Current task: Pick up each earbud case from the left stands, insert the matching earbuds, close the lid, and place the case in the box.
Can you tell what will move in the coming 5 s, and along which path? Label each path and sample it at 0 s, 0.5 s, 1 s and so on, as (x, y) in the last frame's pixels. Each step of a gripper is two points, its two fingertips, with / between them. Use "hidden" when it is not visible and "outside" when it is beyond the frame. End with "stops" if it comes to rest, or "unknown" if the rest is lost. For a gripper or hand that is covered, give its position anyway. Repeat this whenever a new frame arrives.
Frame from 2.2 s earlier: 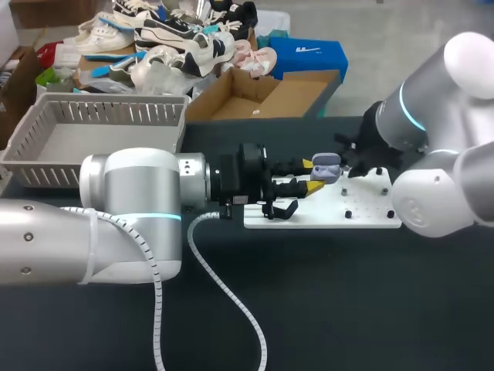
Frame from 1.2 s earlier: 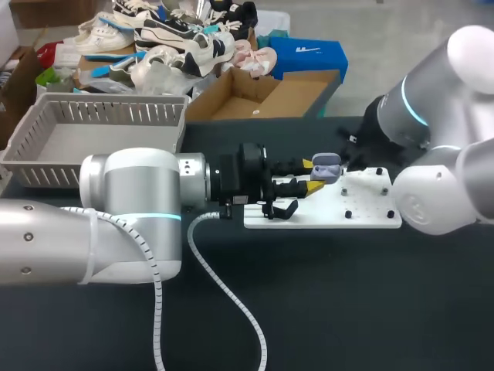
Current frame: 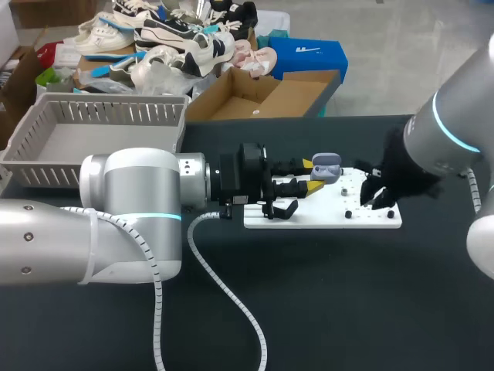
lavender earbud: hidden hidden hidden hidden (331, 175) (325, 168) (326, 169) (325, 170) (324, 171) stops
robot's right gripper: (366, 203)/(373, 206) (359, 209)/(367, 211) (357, 212)/(366, 212) (340, 200)/(349, 199) (333, 171)/(340, 169) (326, 162)/(332, 161) (327, 164)/(334, 162) (325, 164)/(331, 162) (324, 164)/(329, 162) stops

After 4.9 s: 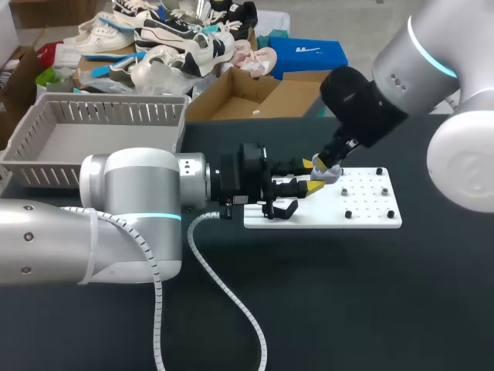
robot's right gripper: (322, 168)/(327, 164) (323, 167)/(329, 164) (322, 168)/(327, 165) (321, 169)/(326, 165) (320, 168)/(326, 165) (322, 168)/(329, 163) (321, 165)/(329, 160) (329, 151)/(339, 146) (329, 139)/(340, 136) (323, 150)/(333, 147) (328, 157)/(338, 155)

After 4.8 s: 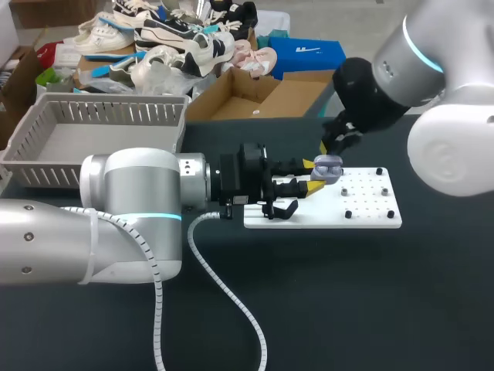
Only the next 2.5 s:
lavender earbud case: (326, 169) (320, 165) (313, 160) (244, 128) (177, 114) (149, 121)
robot's left gripper: (321, 171)/(323, 183) (321, 171)/(324, 183) (308, 159)/(311, 171) (240, 120)/(244, 132) (165, 113)/(171, 124) (139, 122)/(144, 131)
robot's right gripper: (326, 153)/(336, 151) (330, 159)/(341, 156) (348, 160)/(366, 157) (356, 163)/(375, 161) (347, 162)/(365, 161) (331, 162)/(350, 161)

